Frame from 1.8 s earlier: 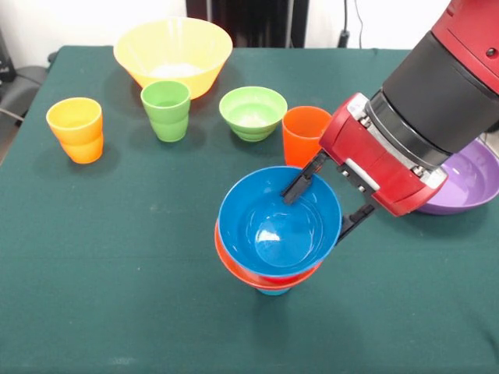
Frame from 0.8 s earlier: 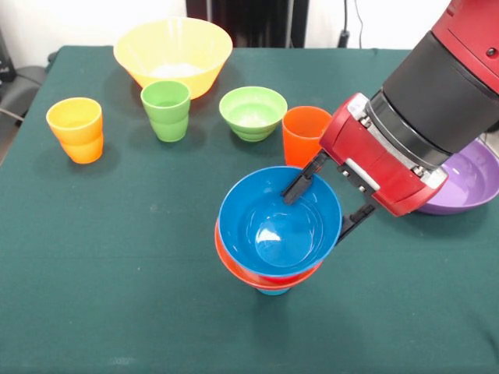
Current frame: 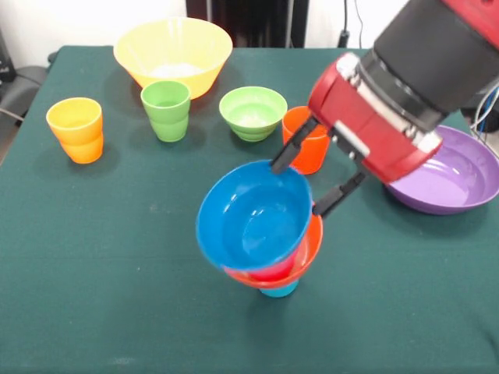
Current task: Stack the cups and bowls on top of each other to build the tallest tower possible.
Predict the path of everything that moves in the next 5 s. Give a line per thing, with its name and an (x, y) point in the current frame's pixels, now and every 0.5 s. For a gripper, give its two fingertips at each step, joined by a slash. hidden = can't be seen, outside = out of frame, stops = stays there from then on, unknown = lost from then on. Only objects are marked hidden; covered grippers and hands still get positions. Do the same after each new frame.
light blue cup: (276, 266) (244, 288) (224, 269) (219, 264) (226, 271) (231, 277) (234, 280) stops
gripper: (315, 215)/(283, 182) (327, 155)/(289, 118) (312, 120)/(273, 81) (288, 181)/(247, 143) (204, 319)/(172, 290) (186, 350)/(156, 330) (163, 315)/(133, 297) (138, 325)/(107, 309) (115, 329)/(84, 315) (132, 332)/(102, 320) (164, 338)/(132, 328)

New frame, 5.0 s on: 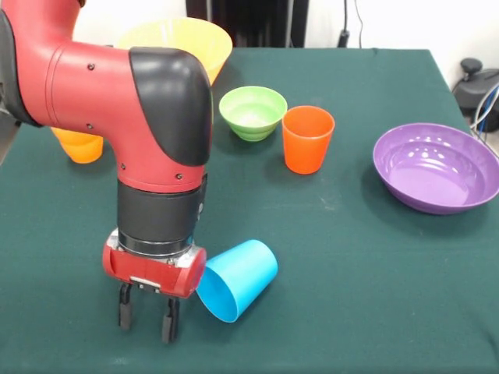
gripper: (165, 338)/(133, 328) (161, 342)/(129, 332) (152, 345)/(118, 334) (159, 334)/(126, 324) (194, 290)/(158, 282) (212, 189)/(175, 181) (220, 93)/(181, 84) (230, 82)/(191, 73) (257, 100)/(221, 93) (251, 108)/(218, 102) (262, 117)/(231, 113)

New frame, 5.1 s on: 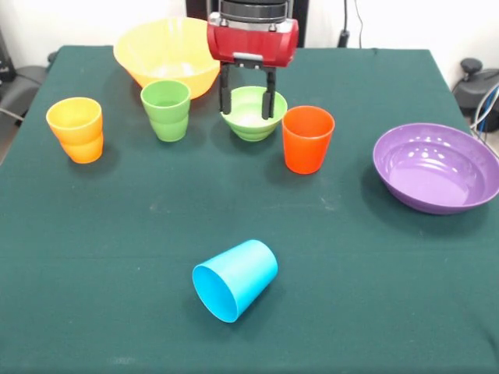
gripper: (262, 117)/(232, 113) (282, 117)/(252, 114) (300, 118)/(270, 116) (299, 126)/(269, 124) (297, 141)/(269, 139) (298, 144)/(270, 141) (301, 143)/(273, 141) (289, 137)/(260, 134) (273, 127)/(245, 124) (268, 125)/(240, 122) (271, 121)/(243, 118)

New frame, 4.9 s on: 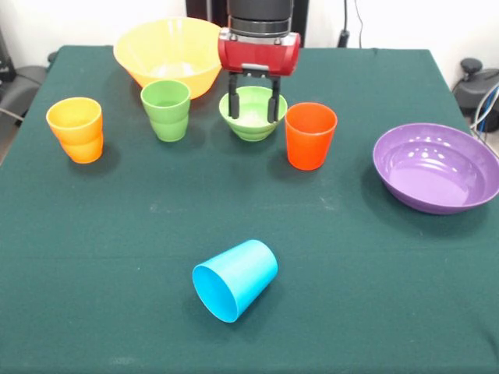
gripper: (271, 121)/(242, 118) (295, 117)/(266, 115) (291, 117)/(261, 114) (282, 127)/(252, 124) (273, 139)/(245, 136) (275, 143)/(247, 140) (276, 136)/(247, 134) (271, 133)/(240, 131) (272, 141)/(242, 140) (299, 144)/(269, 145) (315, 143)/(285, 146)

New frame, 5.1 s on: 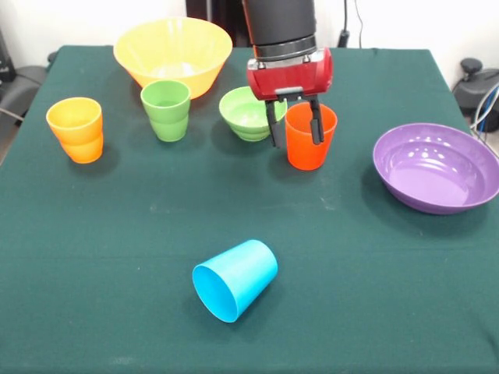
gripper: (316, 143)/(287, 145) (302, 141)/(273, 144) (305, 135)/(276, 138) (296, 99)/(265, 99) (309, 49)/(277, 47) (298, 49)/(265, 45) (277, 48)/(243, 43) (264, 64)/(232, 58) (278, 79)/(247, 73) (302, 77)/(272, 71) (334, 54)/(303, 48)

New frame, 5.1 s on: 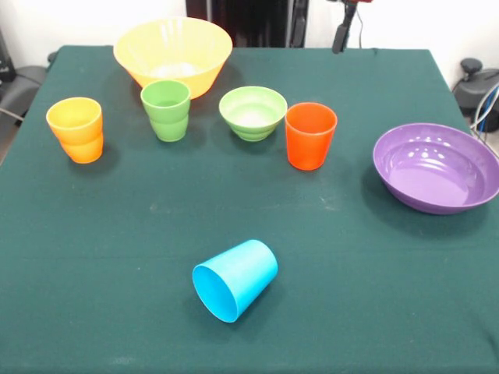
orange cup: (310, 135) (310, 135) (310, 135) (306, 133) (299, 132) (301, 132) (304, 131) (305, 130) (305, 130) (304, 129) (302, 127)
gripper: (336, 51)/(305, 45) (325, 55)/(294, 49) (295, 93)/(266, 87) (279, 118)/(253, 112) (269, 125)/(243, 118) (273, 130)/(246, 124) (315, 118)/(286, 115) (344, 107)/(315, 105) (343, 118)/(315, 116) (332, 134)/(306, 132) (332, 138)/(307, 136)

